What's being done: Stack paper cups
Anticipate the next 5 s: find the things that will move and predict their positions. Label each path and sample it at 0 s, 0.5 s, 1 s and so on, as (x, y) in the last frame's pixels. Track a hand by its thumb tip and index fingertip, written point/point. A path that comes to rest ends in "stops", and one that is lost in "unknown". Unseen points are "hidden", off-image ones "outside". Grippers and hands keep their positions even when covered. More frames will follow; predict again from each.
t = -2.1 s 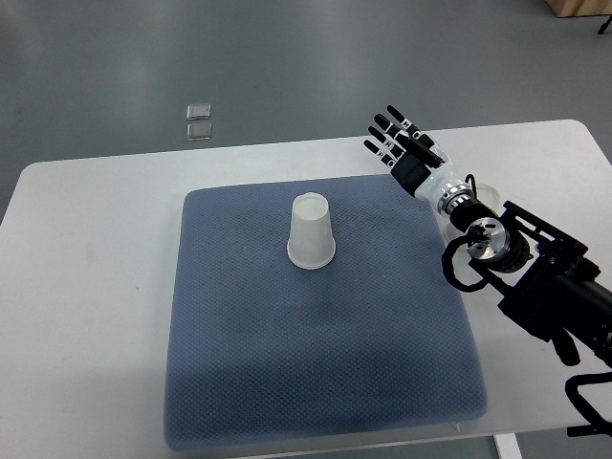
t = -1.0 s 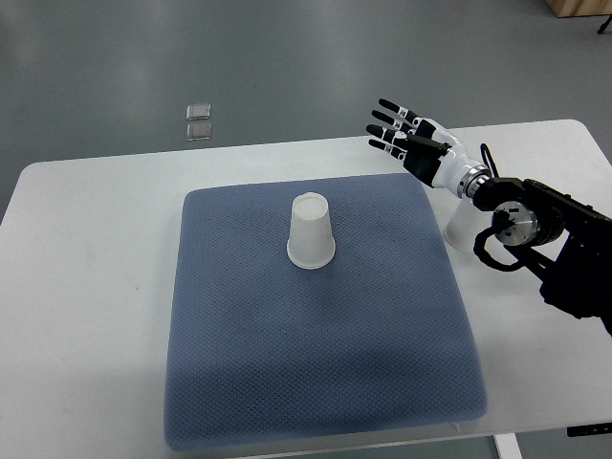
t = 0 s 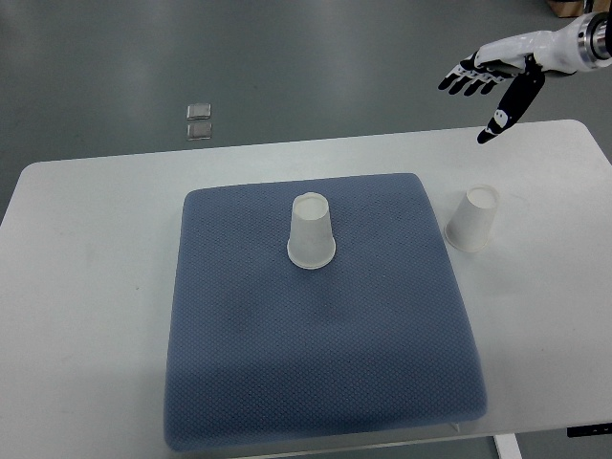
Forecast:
white paper cup: (471, 220) (471, 220) (471, 220) (471, 220) (471, 220) (471, 220) (471, 220) (471, 218) (470, 214) (500, 119) (496, 61)
black and white robot hand: (479, 142)/(440, 87) (498, 145)/(456, 92) (508, 160)/(466, 108) (504, 192)/(467, 142) (498, 210)/(464, 162) (491, 219)/(459, 171) (486, 225)/(455, 179) (484, 224)/(457, 184) (478, 214)/(460, 189) (512, 118)/(488, 92) (512, 58)/(483, 31)

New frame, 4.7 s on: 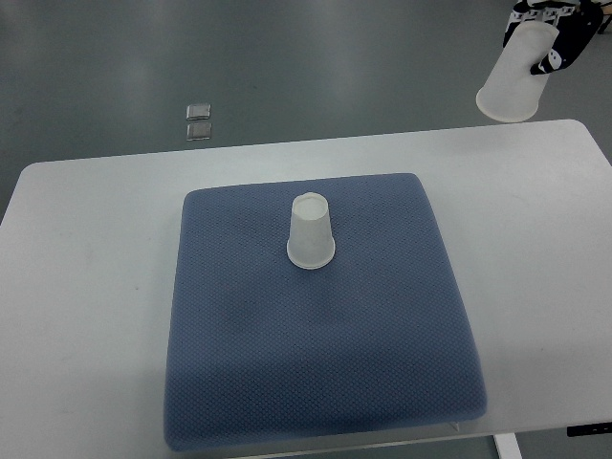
white paper cup: (516, 74) (482, 53) (391, 96) (301, 140) (301, 165) (304, 173) (306, 179) (309, 184) (314, 195) (312, 213) (311, 227)
black and white robot hand: (532, 72)/(504, 45) (499, 49)/(468, 22) (404, 93)/(374, 67) (310, 138)/(281, 112) (309, 163)/(281, 139) (313, 172)/(286, 147) (316, 179)/(288, 154) (320, 186)/(292, 159) (323, 191)/(293, 160) (314, 175)/(284, 136) (313, 158)/(287, 115)

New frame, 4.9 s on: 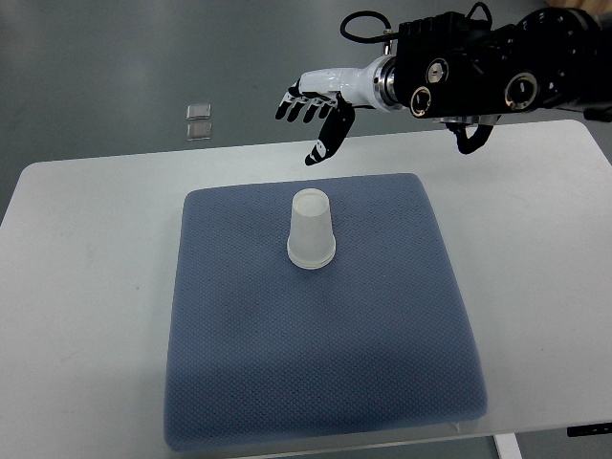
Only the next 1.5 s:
black and white robot hand: (307, 163)/(277, 118) (337, 138)/(324, 105) (367, 114)/(371, 92) (391, 95)/(408, 81)

